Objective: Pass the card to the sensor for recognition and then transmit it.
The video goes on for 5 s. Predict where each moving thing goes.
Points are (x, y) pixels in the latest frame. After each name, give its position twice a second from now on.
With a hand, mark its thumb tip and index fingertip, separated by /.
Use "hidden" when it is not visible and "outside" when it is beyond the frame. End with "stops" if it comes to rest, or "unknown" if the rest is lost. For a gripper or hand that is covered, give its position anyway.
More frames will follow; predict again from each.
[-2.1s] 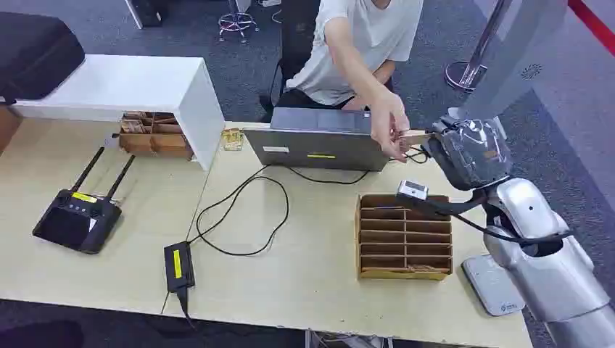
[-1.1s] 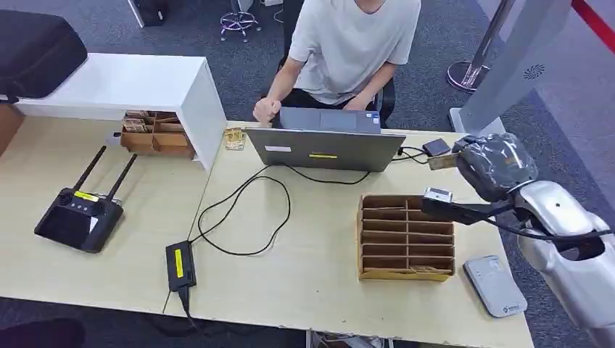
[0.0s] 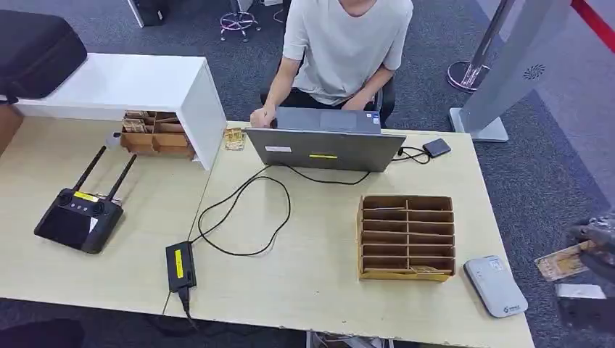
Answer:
tan printed card: (563, 261) (529, 279) (495, 297) (482, 312) (501, 322) (520, 333) (532, 340) (534, 343) (452, 300) (439, 285) (442, 267)
wooden slotted organizer: (406, 237) (406, 237) (406, 237) (406, 237) (406, 237) (406, 237) (406, 237) (406, 237) (400, 235) (394, 231) (392, 227)
five-fingered robot hand: (582, 258)/(575, 238) (543, 275)/(535, 258) (504, 292)/(496, 277) (489, 308)/(481, 293) (512, 320)/(503, 304) (534, 333)/(525, 315) (549, 341)/(539, 323) (551, 344)/(541, 327) (461, 297)/(453, 283) (447, 282)/(440, 269) (450, 267)/(443, 254)

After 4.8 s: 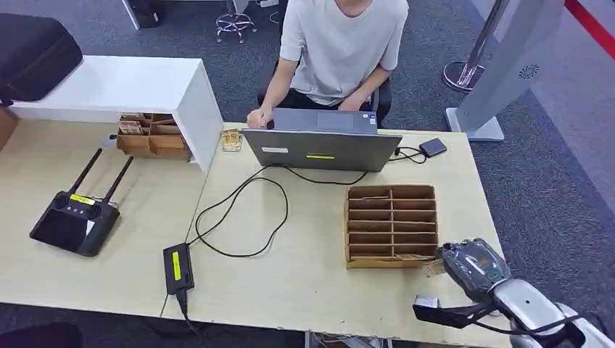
tan printed card: (439, 266) (445, 267) (451, 268) (476, 271) (486, 270) (485, 265) (483, 255) (483, 242) (483, 235) (488, 240) (497, 251)
light gray card reader: (493, 285) (493, 285) (493, 285) (509, 287) (516, 287) hidden hidden hidden (489, 248) (465, 244) (465, 243)
five-fingered robot hand: (447, 266)/(439, 254) (454, 267)/(448, 255) (462, 268)/(457, 256) (485, 271)/(481, 257) (496, 270)/(492, 257) (495, 266)/(491, 253) (494, 257)/(492, 244) (495, 245)/(494, 233) (497, 239)/(496, 228) (503, 244)/(500, 233) (510, 254)/(507, 244)
human hand on the right: (343, 105)/(338, 112) (343, 105)/(339, 112) (344, 105)/(339, 112) (344, 105)/(339, 112) (467, 84)/(479, 94) (507, 189)/(521, 202) (506, 239)/(518, 252) (495, 231)/(508, 242) (475, 230)/(490, 239) (454, 216)/(470, 227) (441, 164)/(454, 179)

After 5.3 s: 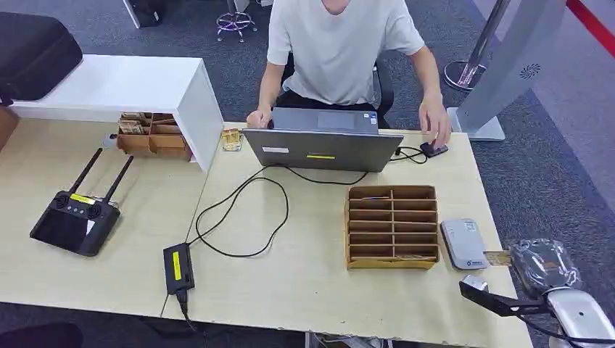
tan printed card: (500, 258) (476, 246) (462, 240) (458, 222) (457, 194) (462, 176) (468, 162) (447, 145) (427, 128) (393, 105) (367, 92)
light gray card reader: (465, 243) (466, 245) (466, 246) (466, 247) (471, 259) (472, 261) (472, 261) (468, 260) stops
five-fingered robot hand: (513, 260)/(510, 250) (487, 247)/(483, 236) (472, 240)/(468, 229) (470, 224)/(467, 213) (473, 201)/(473, 192) (474, 186)/(474, 175) (475, 171)/(475, 161) (458, 153)/(457, 142) (441, 134)/(440, 123) (407, 110)/(406, 98) (380, 97)/(377, 85)
human hand on the left: (269, 119)/(262, 129) (269, 119)/(262, 129) (269, 119)/(262, 129) (269, 119)/(262, 129) (269, 119)/(262, 129) (269, 119)/(263, 129) (270, 119)/(263, 129) (317, 115)/(313, 130) (363, 111)/(362, 131) (383, 101)/(387, 117) (371, 92)/(378, 102)
human hand on the right: (425, 131)/(432, 143) (435, 200)/(458, 209) (442, 218)/(470, 221) (442, 218)/(470, 221) (444, 233)/(474, 232) (395, 162)/(411, 163) (333, 68)/(330, 74) (335, 82)/(331, 88) (337, 96)/(333, 103) (341, 103)/(336, 111) (343, 103)/(338, 110)

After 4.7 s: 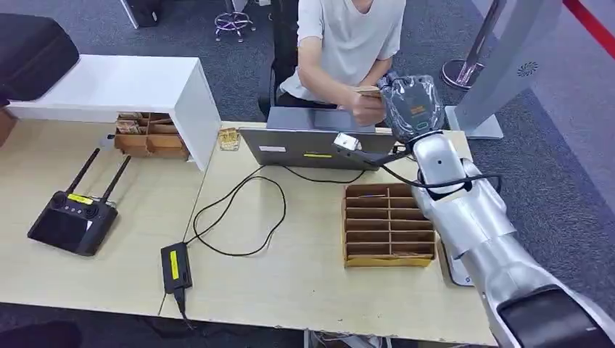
tan printed card: (371, 91) (365, 92) (365, 94) (360, 94) (307, 90) (235, 130) (229, 139) stops
five-fingered robot hand: (383, 96)/(381, 85) (378, 97)/(375, 86) (378, 98)/(375, 86) (378, 102)/(371, 68) (383, 108)/(374, 59) (398, 110)/(392, 55) (441, 112)/(424, 49) (469, 139)/(451, 74) (518, 183)/(490, 117) (548, 217)/(502, 149) (539, 244)/(481, 176)
human hand on the left: (375, 93)/(381, 103) (369, 91)/(376, 101) (368, 91)/(376, 102) (363, 89)/(372, 101) (307, 80)/(309, 94) (237, 123)/(227, 130) (235, 135)/(226, 145) (238, 133)/(229, 144) (252, 133)/(253, 151) (253, 132)/(264, 156) (245, 131)/(258, 156)
human hand on the right: (343, 103)/(338, 110) (343, 103)/(338, 110) (343, 103)/(338, 110) (343, 104)/(338, 110) (342, 103)/(337, 110) (341, 102)/(336, 110) (341, 102)/(336, 110) (345, 103)/(340, 110) (355, 103)/(356, 111) (359, 105)/(366, 112) (356, 107)/(366, 113)

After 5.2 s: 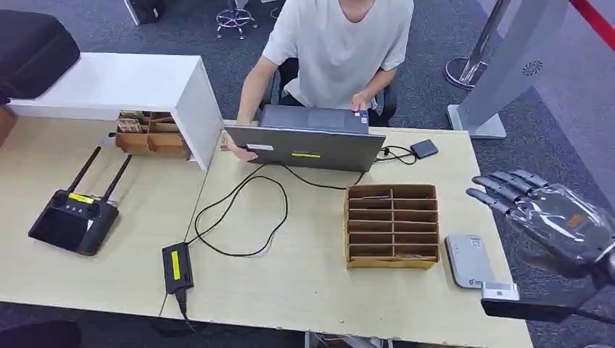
five-fingered robot hand: (525, 259)/(467, 191) (481, 272)/(441, 219) (460, 307)/(429, 251) (441, 322)/(420, 261) (421, 319)/(409, 261) (409, 313)/(399, 259) (394, 297)/(381, 244) (380, 280)/(364, 230) (386, 270)/(368, 220) (405, 265)/(388, 214) (410, 263)/(394, 212)
human hand on the left: (244, 131)/(257, 157) (238, 122)/(223, 137) (239, 132)/(227, 145) stops
human hand on the right: (354, 107)/(364, 112) (355, 107)/(357, 113) (355, 107)/(355, 114) (352, 107)/(350, 113) stops

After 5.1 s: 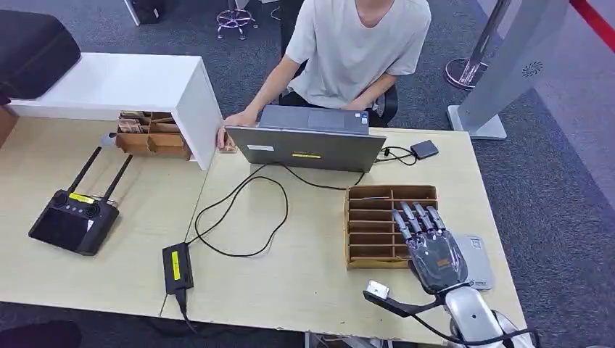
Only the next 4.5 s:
five-fingered robot hand: (410, 263)/(394, 212) (411, 267)/(393, 217) (410, 266)/(395, 228) (408, 263)/(399, 241) (408, 261)/(401, 246) (408, 261)/(402, 245) (410, 255)/(405, 241) (417, 228)/(413, 215) (425, 185)/(422, 172) (424, 161)/(420, 147)
human hand on the left: (237, 134)/(228, 148) (237, 134)/(228, 148) (237, 134)/(228, 148) (237, 134)/(228, 148) (237, 134)/(228, 148) (237, 134)/(228, 148) (237, 134)/(228, 148) (247, 123)/(238, 137) (285, 98)/(278, 110) (365, 83)/(365, 100)

